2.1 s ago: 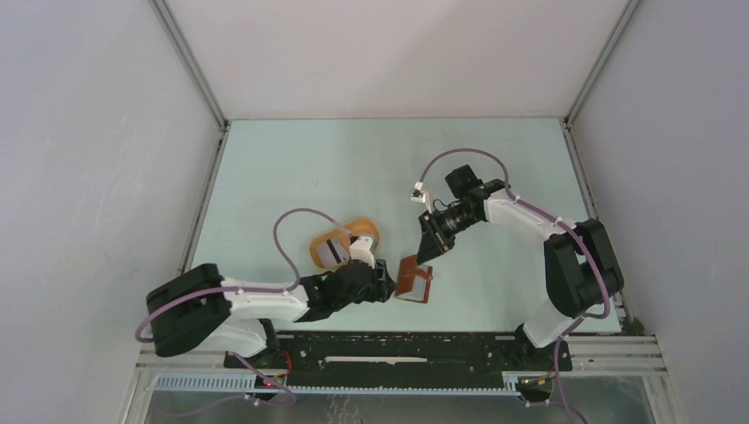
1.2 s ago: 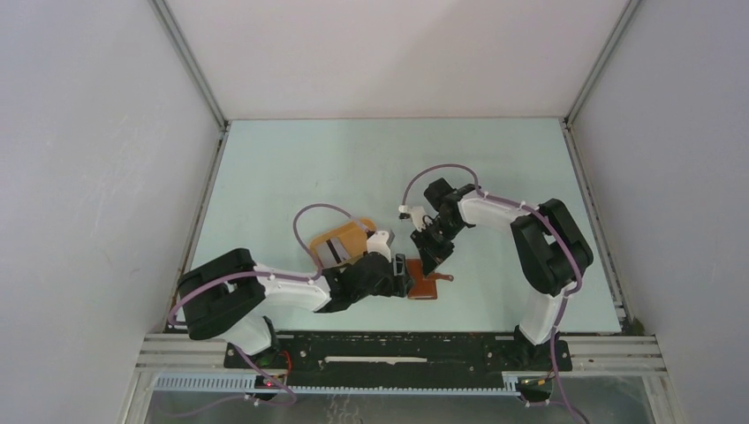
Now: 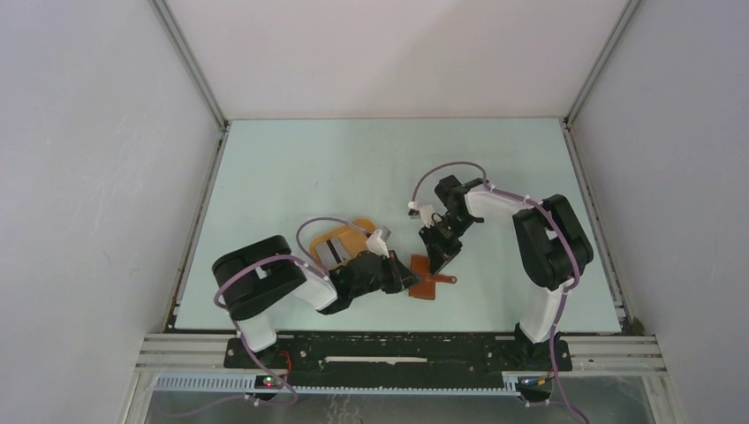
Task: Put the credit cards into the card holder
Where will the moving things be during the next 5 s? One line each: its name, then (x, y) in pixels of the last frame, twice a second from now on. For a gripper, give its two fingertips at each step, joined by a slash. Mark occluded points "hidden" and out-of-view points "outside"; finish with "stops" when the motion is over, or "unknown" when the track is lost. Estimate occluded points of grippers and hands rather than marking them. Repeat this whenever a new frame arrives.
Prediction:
brown leather card holder: (424, 278) (407, 260) (414, 266) (415, 277) stops
robot's left gripper: (420, 278)/(420, 278) (407, 265)/(407, 265) (413, 270)/(413, 270) (418, 273)/(428, 295) (393, 269)/(415, 288) (373, 280)/(390, 289) (374, 282)/(390, 290) (377, 283)/(392, 291) (382, 282)/(395, 289) (397, 283)/(400, 283) (407, 282)/(407, 282)
robot's right gripper: (432, 272)/(434, 271) (456, 228)/(458, 223) (461, 226)/(463, 223) (462, 227)/(465, 223) (454, 242)/(455, 213) (417, 255)/(407, 234) (413, 257)/(407, 245) (409, 257)/(406, 253) (408, 257)/(408, 257) stops

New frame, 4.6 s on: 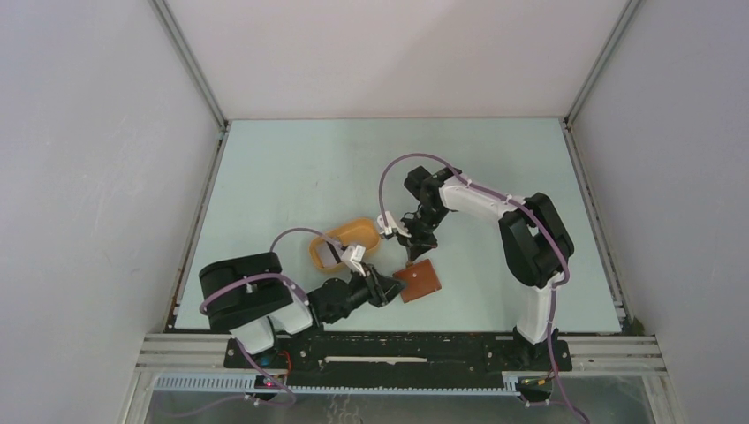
robot's left gripper: (404, 281)/(406, 281) (405, 281)/(405, 281) (404, 281)/(404, 281) (405, 281)/(405, 281) (405, 281)/(405, 281) (405, 281)/(405, 281) (404, 272)/(404, 272) (413, 267)/(413, 267) stops
robot's right gripper: (410, 260)/(410, 260) (410, 259)/(410, 259) (415, 272)/(415, 272) stops

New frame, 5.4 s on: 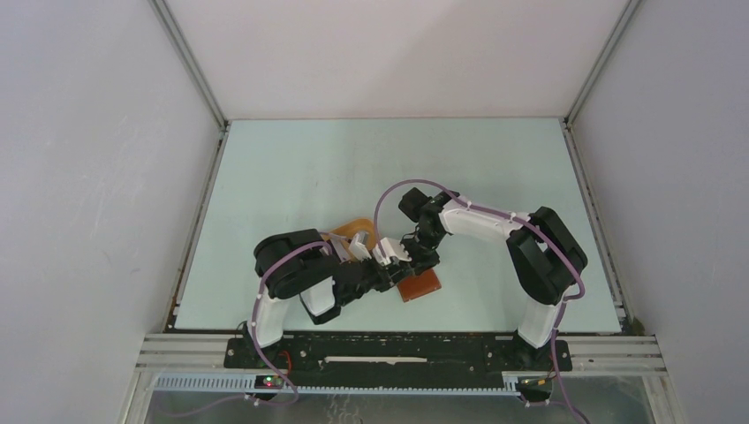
robot's left gripper: (412, 270)/(412, 270) (412, 270)/(412, 270) (412, 271)/(412, 271) (411, 272)/(411, 272) (409, 275)/(409, 275) (403, 268)/(408, 268) (368, 247)/(387, 256) (322, 224)/(350, 237) (286, 215)/(318, 224) stops
robot's right gripper: (416, 275)/(415, 274) (416, 275)/(416, 275) (416, 276)/(416, 276) (415, 278)/(415, 278) (414, 279)/(414, 277) (432, 269)/(431, 259) (466, 230)/(479, 201) (492, 204)/(520, 183) (495, 195)/(522, 179) (494, 191)/(519, 175) (493, 186)/(516, 174)

